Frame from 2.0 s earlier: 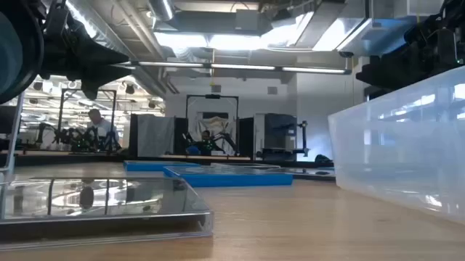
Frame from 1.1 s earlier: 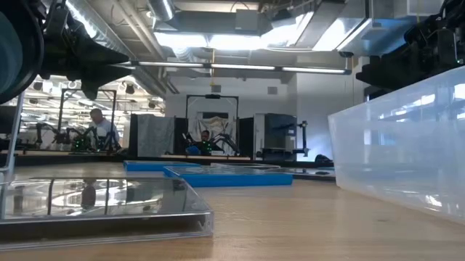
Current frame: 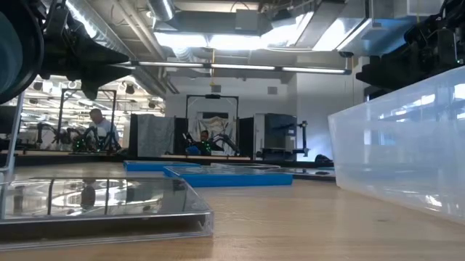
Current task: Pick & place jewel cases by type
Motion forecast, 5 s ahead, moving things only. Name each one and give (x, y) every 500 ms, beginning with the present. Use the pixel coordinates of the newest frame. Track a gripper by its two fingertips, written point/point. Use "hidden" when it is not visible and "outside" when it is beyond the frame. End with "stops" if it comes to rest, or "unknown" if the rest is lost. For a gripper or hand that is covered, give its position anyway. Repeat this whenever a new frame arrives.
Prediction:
robot's left gripper: (132, 72)/(129, 61) (132, 72)/(129, 61) (132, 72)/(129, 61) (132, 72)/(129, 61) (132, 72)/(129, 61) (132, 71)/(129, 62) (132, 54)/(129, 43) (131, 46)/(128, 37) (131, 46)/(128, 36) (132, 54)/(130, 43) (136, 89)/(139, 80)

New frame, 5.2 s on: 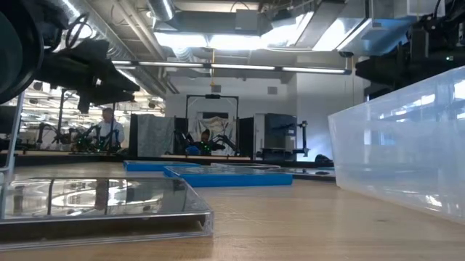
robot's left gripper: (136, 98)/(141, 90) (144, 115)/(151, 108) (128, 139)/(134, 135) (117, 149)/(123, 147) (105, 167)/(111, 167) (107, 168)/(113, 168) (133, 160)/(139, 160) (135, 159)/(140, 159) (127, 162)/(132, 162) stops
robot's right gripper: (354, 69)/(355, 75) (357, 51)/(357, 58) (357, 37)/(358, 44) (309, 41)/(312, 46) (240, 86)/(244, 87) (199, 124)/(205, 128) (192, 136)/(199, 142) (198, 113)/(205, 117) (204, 133)/(208, 138) (204, 145)/(207, 150) (211, 164)/(213, 162)

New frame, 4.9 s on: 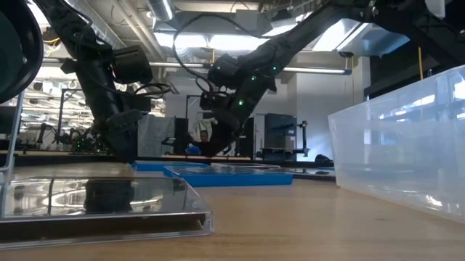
blue plastic disc case: (170, 166) (167, 166) (163, 166) (162, 166) (164, 167) (168, 167) (173, 168) (176, 168) (177, 169) stops
robot's left gripper: (127, 162)/(132, 162) (129, 161)/(133, 162) (134, 159)/(130, 163) (138, 154)/(130, 161) (144, 159)/(133, 167) (149, 161)/(140, 170) (160, 151)/(151, 161) (144, 159)/(133, 169) (150, 166)/(138, 176) stops
robot's right gripper: (207, 157)/(210, 157) (207, 166)/(207, 164) (204, 165)/(204, 163) (203, 164)/(203, 163) (202, 163)/(203, 161) (197, 159)/(199, 158) (207, 172)/(208, 171) (204, 180)/(206, 178) (202, 181)/(203, 179) (189, 161)/(192, 162) (190, 142)/(196, 148)

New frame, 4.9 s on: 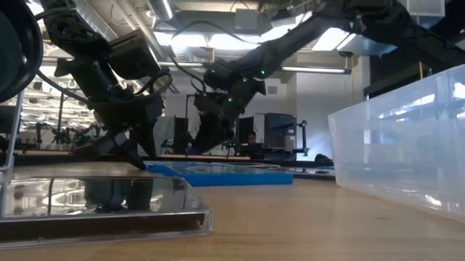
blue plastic disc case: (179, 169) (179, 169) (179, 169) (180, 169) (180, 169) (178, 170) (177, 169) (175, 167) (172, 161) (170, 156) (169, 152)
robot's right gripper: (192, 145)/(198, 150) (206, 147)/(213, 148) (201, 153)/(209, 156) (205, 159)/(213, 160) (206, 166)/(216, 169) (201, 176)/(211, 181) (195, 164)/(205, 170) (189, 159)/(198, 164) (188, 159)/(195, 162) (177, 150)/(184, 154) (173, 132)/(179, 138)

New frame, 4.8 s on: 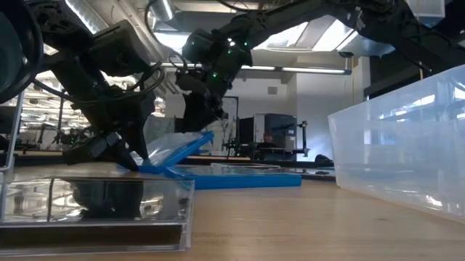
blue plastic disc case: (169, 153) (169, 151) (169, 149) (158, 140) (163, 134) (176, 135) (180, 136) (182, 135) (186, 132) (185, 130) (172, 128)
blue plastic disc case: (232, 178) (232, 178) (232, 178) (232, 178) (261, 178) (281, 178) stops
robot's left gripper: (146, 162)/(137, 173) (146, 162)/(138, 173) (147, 161)/(138, 173) (147, 160)/(138, 172) (149, 159)/(141, 170) (148, 159)/(140, 171) (148, 159)/(140, 171) (153, 157)/(144, 169) (172, 144)/(165, 157) (190, 126)/(184, 139) (194, 121)/(190, 133)
robot's right gripper: (170, 129)/(177, 135) (174, 133)/(180, 139) (171, 125)/(178, 131) (167, 110)/(173, 118) (138, 67)/(136, 86) (141, 71)/(139, 87) (189, 71)/(186, 84) (198, 110)/(198, 116) (197, 117)/(197, 125) (197, 125)/(197, 130) (197, 125)/(197, 130)

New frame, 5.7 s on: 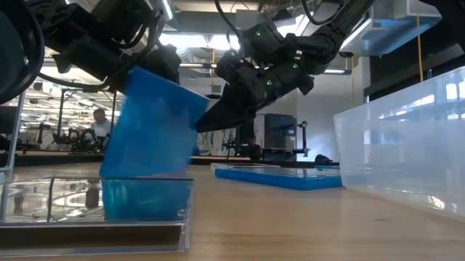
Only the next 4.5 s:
blue plastic disc case: (155, 126) (151, 125) (153, 127) (152, 128) (153, 127) (159, 130) (167, 135) (169, 161) (167, 172) (167, 172)
robot's left gripper: (197, 112)/(194, 125) (197, 116)/(194, 128) (196, 118)/(196, 127) (198, 120)/(198, 127) (197, 121)/(197, 127) (194, 121)/(197, 126) (191, 117)/(196, 122) (186, 124)/(190, 129) (181, 129)/(180, 137) (154, 133)/(140, 140)
robot's right gripper: (197, 125)/(197, 130) (197, 125)/(197, 130) (196, 124)/(198, 131) (198, 126)/(202, 137) (196, 119)/(201, 134) (199, 124)/(204, 134) (202, 125)/(208, 136) (208, 131)/(214, 143) (211, 134)/(217, 146) (208, 137)/(213, 149)

